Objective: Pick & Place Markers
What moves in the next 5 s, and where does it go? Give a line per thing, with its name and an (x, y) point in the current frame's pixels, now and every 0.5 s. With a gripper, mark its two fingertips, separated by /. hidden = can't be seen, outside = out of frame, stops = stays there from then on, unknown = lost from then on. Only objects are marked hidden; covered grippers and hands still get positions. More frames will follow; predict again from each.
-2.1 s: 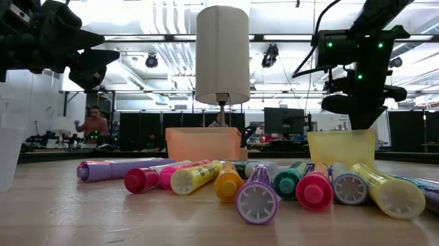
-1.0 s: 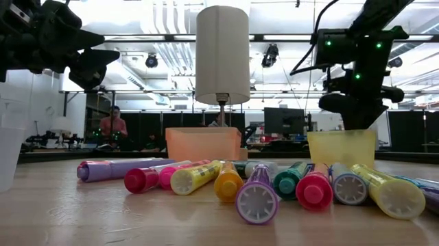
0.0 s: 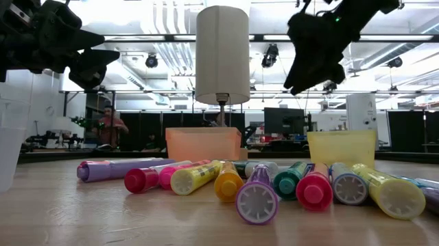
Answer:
white marker with blue cap: (294, 169) (294, 169) (294, 169) (294, 169) (294, 169) (294, 169) (294, 169) (306, 170) (309, 170) (305, 153) (319, 162)
robot's right gripper: (287, 89)/(293, 94) (280, 100)/(283, 106) (270, 131)/(273, 135) (280, 141)/(283, 144) (283, 145)/(285, 147) (284, 145)/(286, 147) (295, 154)/(298, 155) (317, 170)/(318, 170) (320, 176)/(321, 176) (317, 149)/(317, 149) (318, 115)/(318, 115)

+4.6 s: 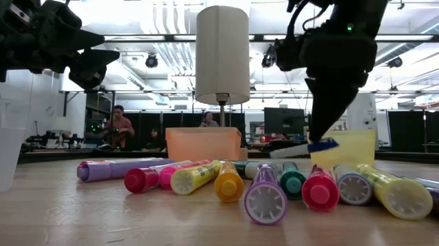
white marker with blue cap: (304, 148) (323, 165) (327, 169) (327, 169) (327, 169) (323, 150) (324, 108) (333, 87) hidden hidden hidden
robot's right gripper: (315, 139)/(315, 139) (322, 120)/(322, 120) (332, 147)/(328, 144) (330, 162)/(327, 160) (329, 175)/(328, 174) (312, 151)/(312, 151) (317, 101)/(317, 102) (337, 95)/(338, 95) (351, 125)/(352, 124) (350, 131)/(355, 129) (332, 120)/(339, 118)

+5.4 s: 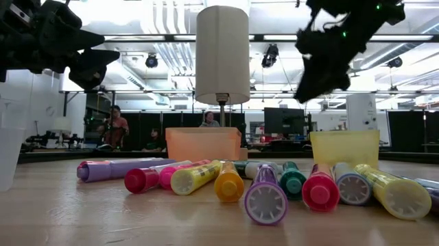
white marker with purple cap: hidden hidden hidden hidden hidden hidden (264, 144) (281, 117) (304, 92) (342, 94) (357, 111)
robot's right gripper: (294, 99)/(299, 102) (274, 98)/(277, 105) (263, 130)/(266, 133) (267, 154)/(270, 154) (269, 177)/(271, 177) (269, 173)/(270, 173) (269, 153)/(270, 153) (286, 127)/(287, 127) (311, 93)/(312, 93) (349, 95)/(350, 95) (362, 112)/(363, 111)

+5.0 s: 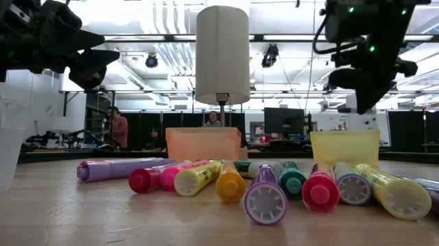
white marker with purple cap: (357, 111) (354, 124) hidden hidden hidden hidden hidden hidden hidden hidden hidden
robot's right gripper: (362, 112)/(363, 111) (356, 126)/(358, 125) (356, 132)/(359, 130) (351, 134)/(361, 129) (344, 130)/(356, 125) (314, 107)/(324, 107) (284, 99)/(294, 107) (259, 115)/(272, 126) (248, 145)/(263, 150) (244, 162)/(258, 163) (241, 160)/(255, 160)

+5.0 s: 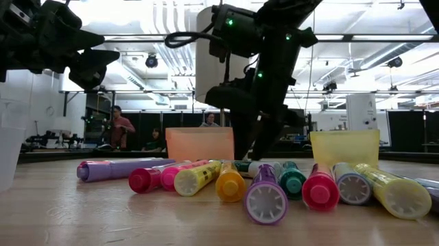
white marker with yellow cap: hidden hidden (276, 162) (288, 151) (308, 133) (329, 114) (347, 116) (364, 123) (365, 131) (361, 131) hidden
yellow plastic bin: (345, 150) (345, 150) (345, 150) (345, 150) (345, 150) (345, 150) (345, 150) (345, 150) (355, 150) stops
robot's right gripper: (241, 160)/(255, 160) (255, 165)/(265, 164) (267, 167)/(269, 166) (282, 137)/(282, 137) (307, 127)/(307, 127) (338, 109)/(338, 109) (353, 90)/(353, 90) (372, 118)/(372, 118) (372, 126)/(372, 126) (367, 126)/(368, 126) (359, 128)/(364, 122)

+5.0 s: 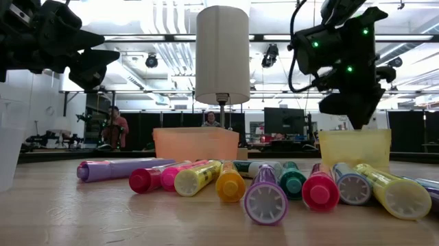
robot's right gripper: (359, 128)/(364, 122) (327, 109)/(333, 106) (282, 105)/(288, 107) (251, 121)/(260, 125) (230, 147)/(237, 149) (227, 143)/(232, 145) (229, 147)/(233, 149) (221, 145)/(234, 149) (220, 143)/(233, 146) (223, 148)/(236, 150) (221, 154)/(232, 157)

